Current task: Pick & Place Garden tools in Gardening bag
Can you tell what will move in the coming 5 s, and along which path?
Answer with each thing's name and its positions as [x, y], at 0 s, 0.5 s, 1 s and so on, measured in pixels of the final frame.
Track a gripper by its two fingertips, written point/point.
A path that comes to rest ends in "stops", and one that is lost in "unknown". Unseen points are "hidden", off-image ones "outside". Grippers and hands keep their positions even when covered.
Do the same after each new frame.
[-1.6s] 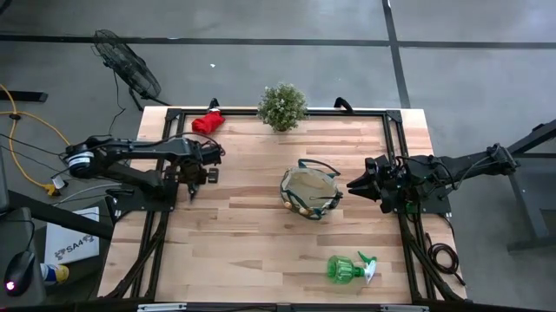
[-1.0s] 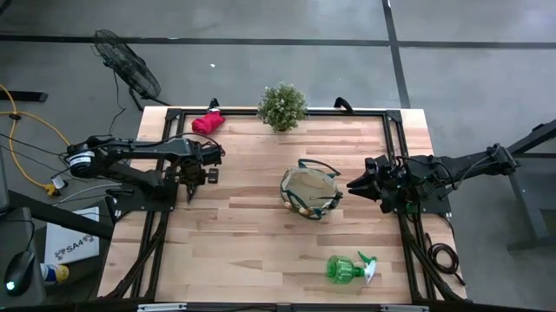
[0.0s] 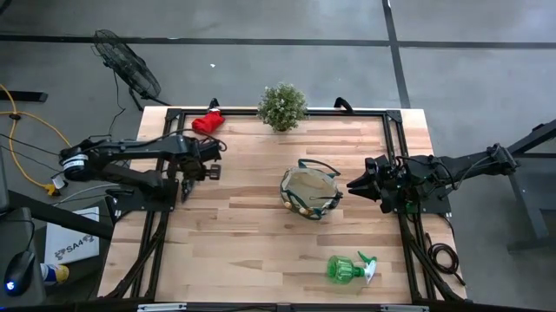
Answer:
pruning shears: [186, 190] [195, 185] [205, 179] [225, 173] [245, 167] [255, 172] [260, 174] [262, 171] [279, 169] [278, 172] [286, 170]
robot's left gripper: [198, 179]/[198, 179] [213, 166]/[213, 166] [222, 162]/[222, 162] [228, 159]/[228, 159] [240, 155]/[240, 155] [248, 162]/[248, 162] [254, 164]/[254, 164] [264, 157]/[264, 157] [279, 157]/[279, 157] [282, 158]/[282, 158] [289, 158]/[289, 158]

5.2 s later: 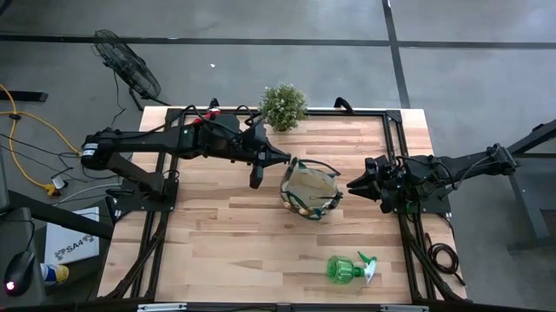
robot's left gripper: [290, 158]/[290, 158] [289, 159]/[289, 159] [293, 161]/[293, 161] [293, 162]/[293, 162] [292, 156]/[292, 156] [290, 152]/[290, 152] [290, 154]/[290, 154] [288, 158]/[288, 158] [286, 158]/[286, 158] [281, 161]/[281, 161] [278, 166]/[278, 166]

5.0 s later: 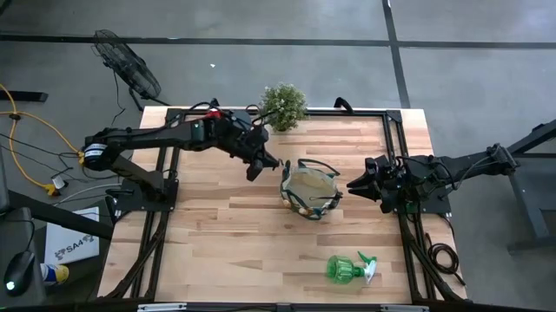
pruning shears: [286, 172] [283, 182] [280, 187] stops
robot's left gripper: [278, 166]/[278, 166] [278, 182]/[278, 182] [277, 183]/[277, 183] [276, 180]/[276, 180] [272, 187]/[272, 187] [272, 186]/[272, 187] [273, 183]/[272, 189] [275, 176]/[274, 184] [281, 188]/[279, 199] [282, 197]/[278, 208] [283, 198]/[278, 208]

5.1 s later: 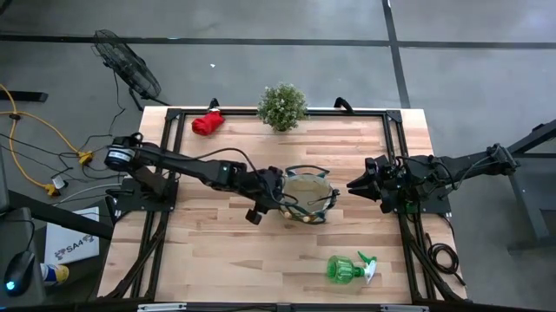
pruning shears: [279, 184] [280, 184] [271, 183] [259, 174] [256, 161] [266, 149] [271, 148] stops
floral gardening bag: [306, 196] [307, 195] [296, 194] [280, 189] [268, 182] [273, 177] [280, 177] stops
robot's left gripper: [283, 198]/[279, 207] [281, 199]/[279, 203] [267, 199]/[267, 199] [248, 187]/[248, 187] [239, 166]/[239, 166] [254, 155]/[254, 155] [266, 155]/[266, 155] [264, 157]/[263, 159] [262, 149]/[259, 160] [248, 146]/[250, 157] [231, 144]/[234, 151]

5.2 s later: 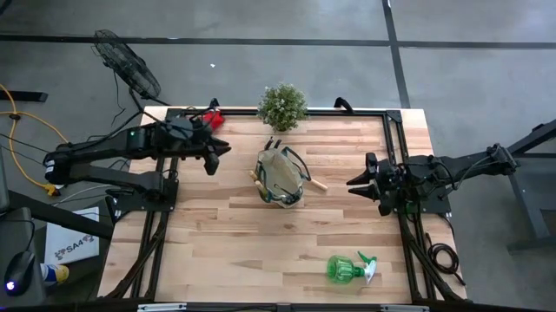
wooden-handled garden fork: [308, 179] [308, 179] [308, 179] [308, 179] [308, 179] [308, 179] [308, 178] [313, 172] [319, 166] [315, 162] [287, 162]
robot's left gripper: [229, 144]/[231, 148] [239, 159]/[240, 160] [229, 158]/[229, 159] [225, 154]/[225, 154] [225, 154]/[225, 154] [225, 154]/[225, 155] [226, 157]/[226, 157] [227, 160]/[227, 160] [232, 159]/[232, 159] [257, 154]/[257, 155] [273, 154]/[273, 157]
robot's right gripper: [347, 190]/[346, 185] [348, 188]/[346, 183] [342, 178]/[343, 174] [331, 179]/[334, 174] [323, 190]/[329, 181] [317, 192]/[323, 183] [320, 189]/[324, 185] [331, 192]/[333, 190] [346, 189]/[347, 188] [323, 181]/[324, 181] [294, 183]/[294, 183]

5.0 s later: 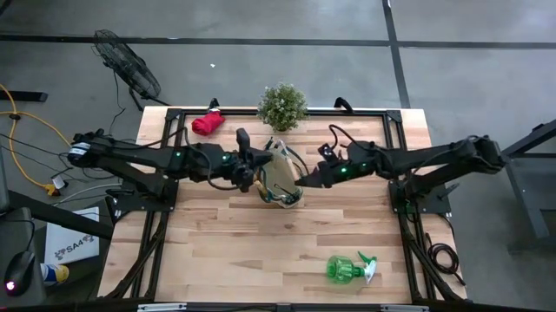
wooden-handled garden fork: [288, 162] [275, 159] [273, 159] [273, 159] [271, 160] [267, 160] [273, 163] [284, 165] [293, 166] stops
robot's left gripper: [273, 154]/[273, 157] [278, 155]/[275, 162] [279, 157]/[277, 160] [279, 157]/[277, 160] [274, 152]/[274, 156] [271, 159]/[271, 164] [284, 167]/[283, 171] [298, 174]/[297, 178] stops
robot's right gripper: [295, 184]/[296, 184] [279, 180]/[279, 181] [278, 180]/[278, 180] [279, 183]/[278, 183] [283, 186]/[282, 185] [296, 157]/[295, 150] [299, 159]/[298, 147] [302, 169]/[299, 157] [295, 171]/[292, 160] [296, 166]/[293, 158] [296, 166]/[294, 162]

